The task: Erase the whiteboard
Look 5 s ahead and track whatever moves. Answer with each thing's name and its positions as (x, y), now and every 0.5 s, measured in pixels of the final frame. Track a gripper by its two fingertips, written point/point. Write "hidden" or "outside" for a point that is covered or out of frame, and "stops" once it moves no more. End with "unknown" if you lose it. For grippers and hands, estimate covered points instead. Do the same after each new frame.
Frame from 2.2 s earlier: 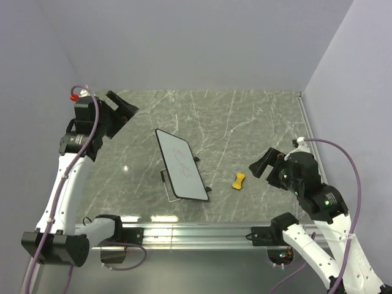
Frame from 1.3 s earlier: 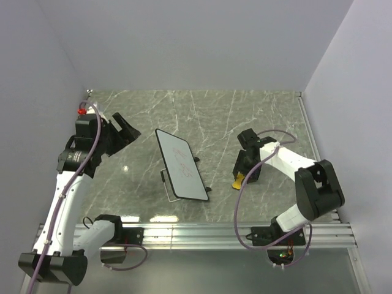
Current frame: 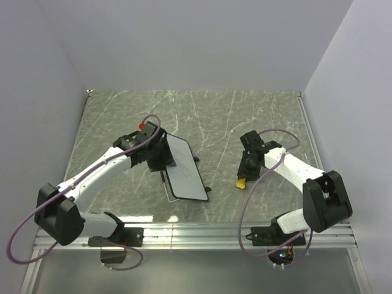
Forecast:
small black-framed whiteboard: (182, 167) (189, 159) (196, 158) (199, 157) (200, 156) (200, 156) (200, 156) (201, 155) (202, 155) (203, 156) (205, 157)
yellow bone-shaped eraser: (242, 180) (245, 181) (239, 173) (220, 149) (207, 134) (213, 152) (212, 145) (213, 136) (221, 152) (217, 147) (210, 139)
robot's left gripper: (165, 168)/(174, 164) (185, 152)/(185, 152) (196, 151)/(196, 151) (197, 151)/(198, 151) (198, 151)/(198, 151) (199, 149)/(199, 149) (200, 151)/(200, 151) (200, 151)/(200, 150) (201, 151)/(201, 151) (202, 153)/(203, 153) (204, 154)/(204, 154)
robot's right gripper: (239, 178)/(245, 180) (243, 179)/(250, 181) (241, 178)/(248, 180) (213, 143)/(218, 146) (199, 125)/(204, 128) (211, 158)/(216, 160) (208, 147)/(213, 151) (200, 121)/(203, 124) (217, 151)/(220, 154) (209, 137)/(212, 141) (204, 135)/(208, 139)

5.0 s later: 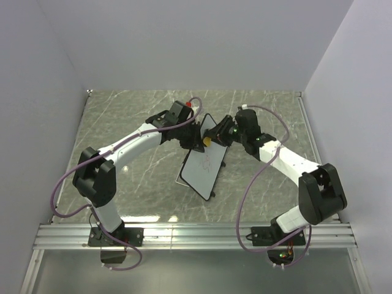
yellow bone-shaped eraser: (209, 138) (213, 159) (210, 158) (214, 165) (214, 173) (200, 161) (200, 162) (204, 164) (211, 175) (210, 172) (199, 163)
robot's right gripper: (204, 135)/(208, 139) (211, 168)/(215, 171) (203, 148)/(207, 151) (204, 152)/(208, 156) (214, 175)/(218, 178) (194, 156)/(198, 160) (193, 158)/(197, 161) (198, 161)/(202, 164) (211, 180)/(216, 182) (202, 164)/(206, 166) (193, 159)/(197, 162)

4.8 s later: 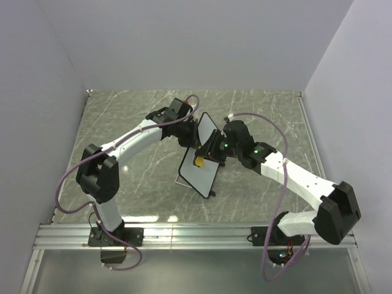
small black-framed whiteboard: (202, 156) (202, 156) (202, 156) (202, 156) (202, 156) (202, 156) (202, 156) (199, 159) (196, 163) stops
yellow bone-shaped eraser: (202, 159) (196, 168) (209, 180) (209, 175) (201, 160) (215, 181) (233, 164) (242, 176) (244, 179) stops
robot's left gripper: (201, 152)/(202, 152) (201, 152)/(201, 152) (200, 152)/(200, 152) (200, 152)/(200, 152) (200, 152)/(201, 152) (200, 152)/(201, 152) (198, 152)/(201, 152) (187, 153)/(198, 153) (184, 157)/(196, 158) (177, 160)/(197, 162) (178, 147)/(199, 148)
robot's right gripper: (196, 154)/(200, 156) (190, 164)/(195, 167) (204, 178)/(208, 180) (204, 171)/(208, 174) (195, 156)/(199, 159) (211, 178)/(216, 181) (228, 157)/(233, 160) (240, 174)/(253, 182) (242, 167)/(259, 177) (244, 164)/(262, 175) (244, 160)/(262, 171)

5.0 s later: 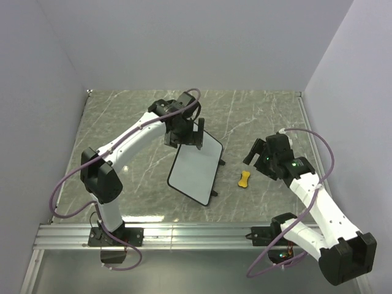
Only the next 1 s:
robot's left gripper: (178, 147)/(199, 148) (146, 125)/(170, 119) (92, 128)/(113, 115)
robot's right gripper: (244, 160)/(262, 171) (243, 121)/(257, 129) (240, 124)/(251, 134)

